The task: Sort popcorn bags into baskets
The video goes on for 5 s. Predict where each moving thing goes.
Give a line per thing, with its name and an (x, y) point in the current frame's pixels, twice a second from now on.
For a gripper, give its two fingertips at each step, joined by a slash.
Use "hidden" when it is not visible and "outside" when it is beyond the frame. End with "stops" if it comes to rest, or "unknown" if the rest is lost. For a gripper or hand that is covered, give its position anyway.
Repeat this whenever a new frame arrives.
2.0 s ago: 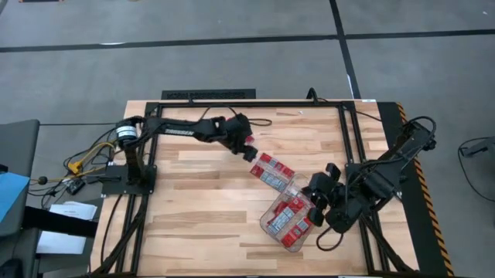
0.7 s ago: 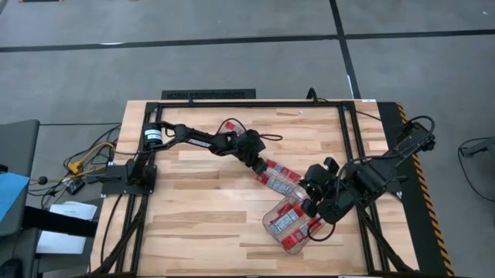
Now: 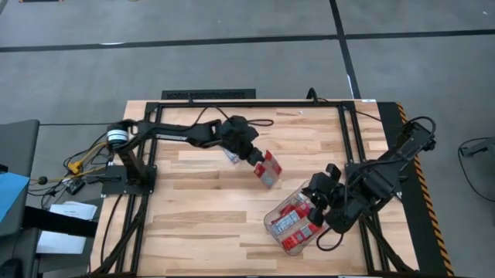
red popcorn bag: (268, 170) (273, 176) (278, 185) (289, 195) (307, 208) (308, 221) (308, 231) (304, 227) stops
clear plastic basket: (302, 218) (302, 218) (302, 218) (302, 218) (302, 218) (310, 225) (315, 230) stops
red popcorn bag: (295, 225) (295, 225) (295, 225) (295, 225) (296, 225) (304, 232) (310, 238) stops
robot's left gripper: (265, 160)/(265, 160) (272, 168)/(272, 169) (277, 178)/(277, 178) (289, 189)/(289, 189) (308, 204)/(308, 204) (305, 220)/(305, 220) (294, 229)/(294, 229) (289, 235)/(292, 237) (290, 239)/(296, 245) (282, 233)/(285, 239) (218, 126)/(226, 135)
robot's right gripper: (301, 192)/(302, 189) (311, 195)/(312, 192) (320, 193)/(320, 189) (323, 198)/(323, 194) (322, 197)/(323, 193) (323, 197)/(323, 193) (322, 198)/(322, 195) (319, 202)/(319, 198) (319, 203)/(320, 200) (319, 203)/(320, 200) (317, 196)/(318, 192)

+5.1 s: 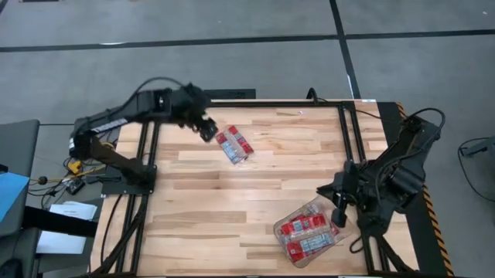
red popcorn bag: (234, 144) (234, 144) (234, 144) (236, 145) (242, 151) (245, 157) (243, 160) (248, 174) (252, 187) (276, 203) (311, 212)
robot's left gripper: (209, 115)/(217, 124) (210, 109)/(217, 115) (216, 129)/(223, 134) (221, 135)/(229, 141) (228, 147)/(232, 151) (231, 154)/(231, 154) (237, 152)/(237, 152) (247, 170)/(247, 170) (249, 182)/(249, 182) (278, 198)/(278, 198) (314, 208)/(314, 208)
robot's right gripper: (316, 192)/(317, 188) (310, 172)/(312, 169) (307, 161)/(309, 158) (307, 160)/(309, 158) (307, 160)/(309, 158) (307, 161)/(309, 158) (310, 170)/(311, 168) (315, 181)/(316, 177) (317, 186)/(318, 182) (321, 193)/(322, 190) (325, 198)/(326, 195)

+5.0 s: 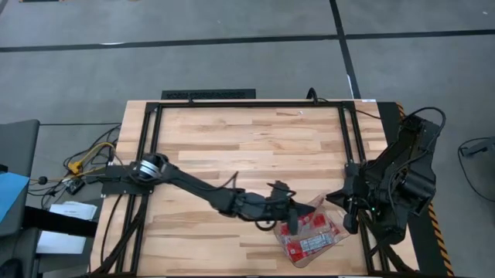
red popcorn bag: (311, 212) (312, 218) (305, 234) (302, 234) (298, 232) stops
robot's left gripper: (314, 208)/(314, 208) (320, 219)/(320, 219) (306, 250)/(306, 250) (301, 249)/(301, 249) (265, 224)/(265, 224) (161, 122)/(161, 122) (149, 126)/(149, 126) (180, 157)/(180, 157) (188, 160)/(188, 160) (193, 164)/(193, 164) (192, 163)/(192, 163)
robot's right gripper: (325, 198)/(326, 195) (325, 198)/(325, 195) (325, 198)/(326, 194) (325, 198)/(326, 194) (320, 190)/(321, 187) (329, 141)/(329, 137) (351, 117)/(351, 114) (334, 135)/(334, 133) (316, 154)/(316, 152) (310, 160)/(310, 158) (310, 160)/(310, 157)

